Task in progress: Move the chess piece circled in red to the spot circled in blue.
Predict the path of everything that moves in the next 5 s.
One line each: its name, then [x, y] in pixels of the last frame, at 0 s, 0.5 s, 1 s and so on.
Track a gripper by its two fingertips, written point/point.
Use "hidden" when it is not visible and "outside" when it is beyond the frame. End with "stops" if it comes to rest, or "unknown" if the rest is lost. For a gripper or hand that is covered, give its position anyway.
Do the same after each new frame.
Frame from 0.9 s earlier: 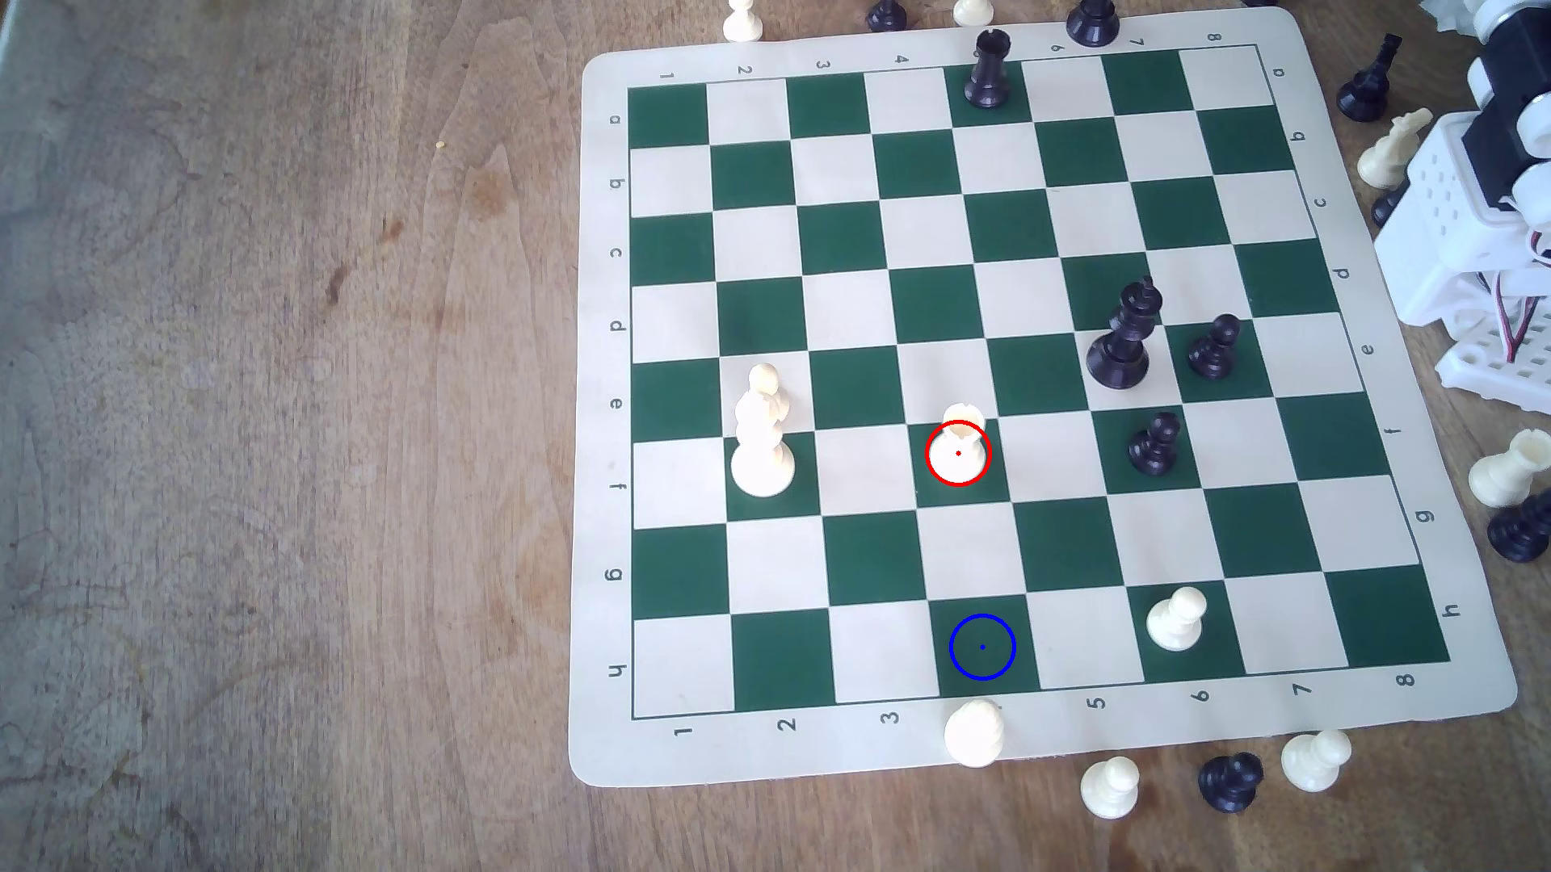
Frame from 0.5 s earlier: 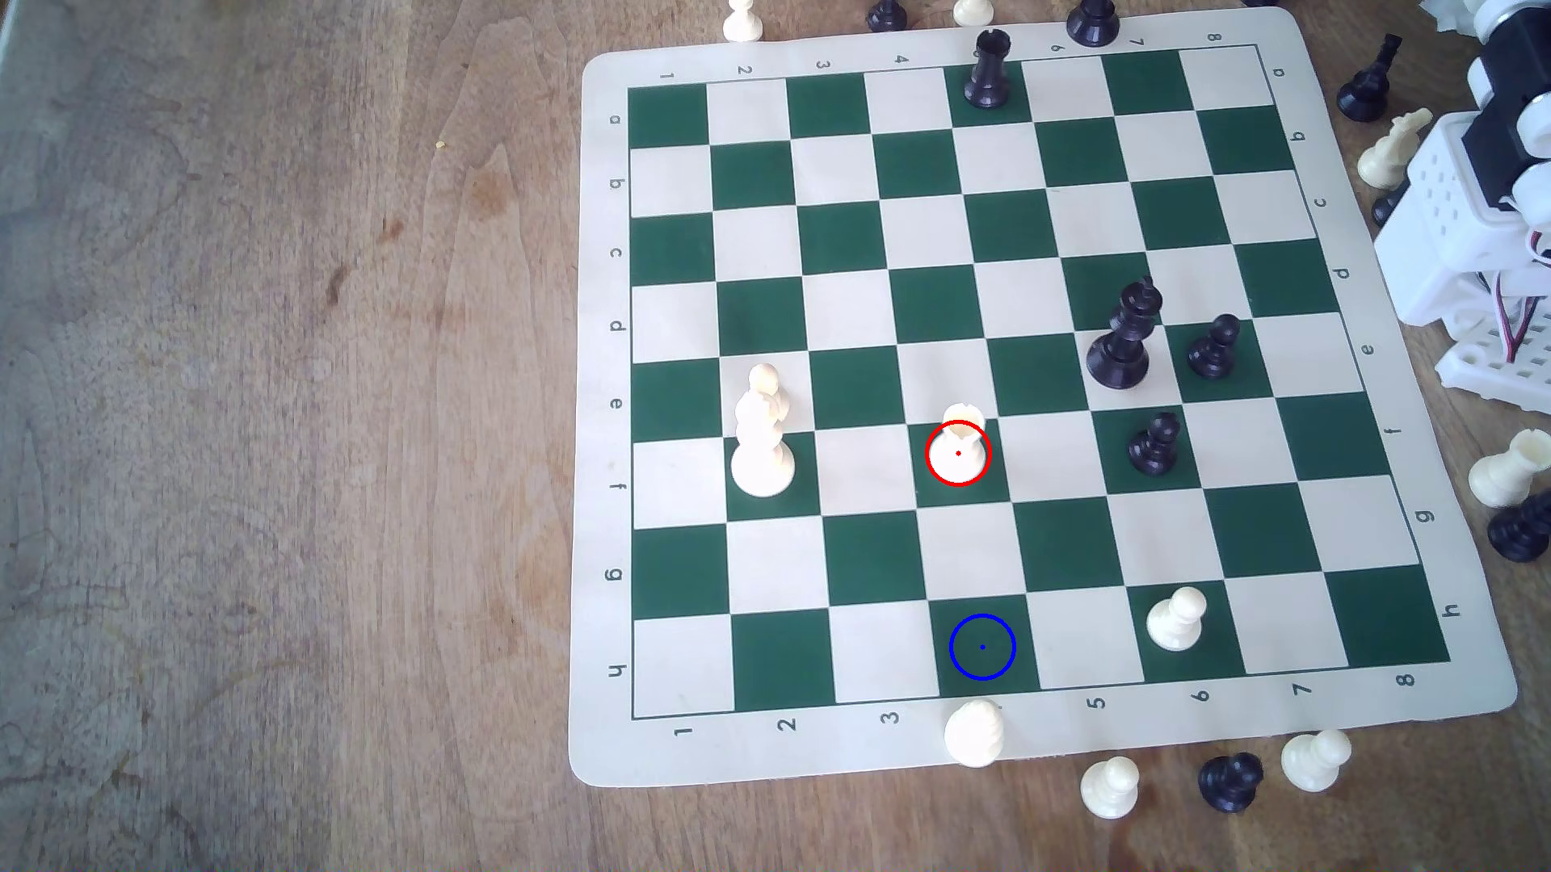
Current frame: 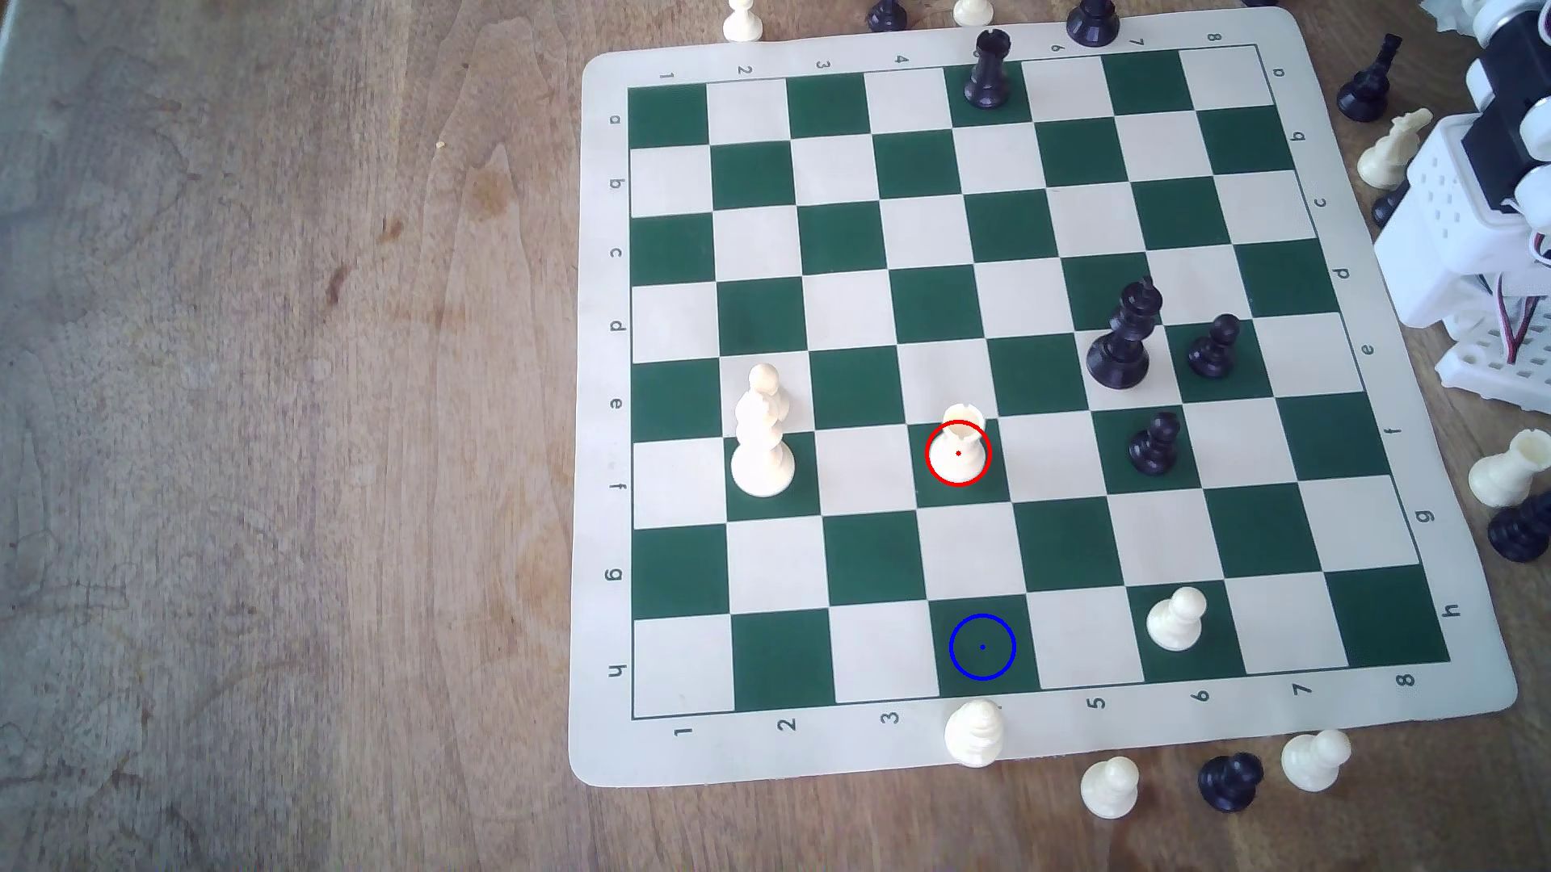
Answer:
white chess rook: [960, 446] [960, 446] [960, 446] [960, 446] [960, 446] [960, 446] [960, 446] [962, 445] [972, 447] [984, 478] [994, 566]
gripper: outside [1146, 47]/[1146, 48] [965, 235]/[967, 239] [895, 336]/[897, 358] [933, 372]/[936, 425] [941, 401]/[944, 451] [957, 422]/[962, 465] [949, 423]/[951, 447] [954, 398]/[956, 419] [992, 451]/[1001, 475] [986, 557]/[994, 581]

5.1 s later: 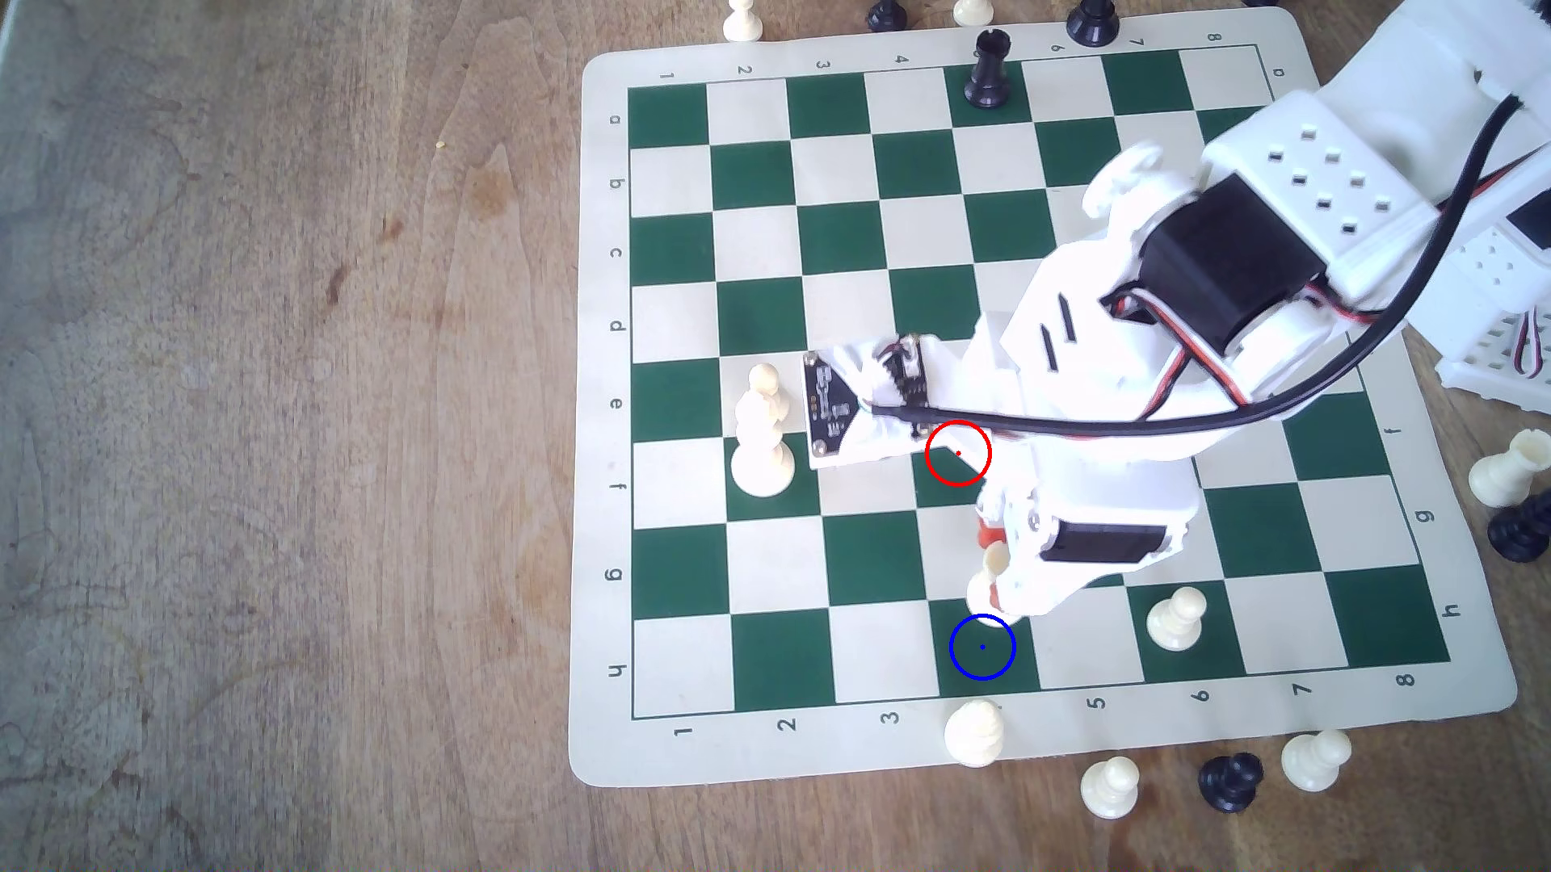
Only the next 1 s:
white chess rook: [996, 584] [1006, 613] [986, 635]
gripper: [989, 563]/[998, 586] [997, 591]/[1006, 614] [974, 610]/[983, 633]

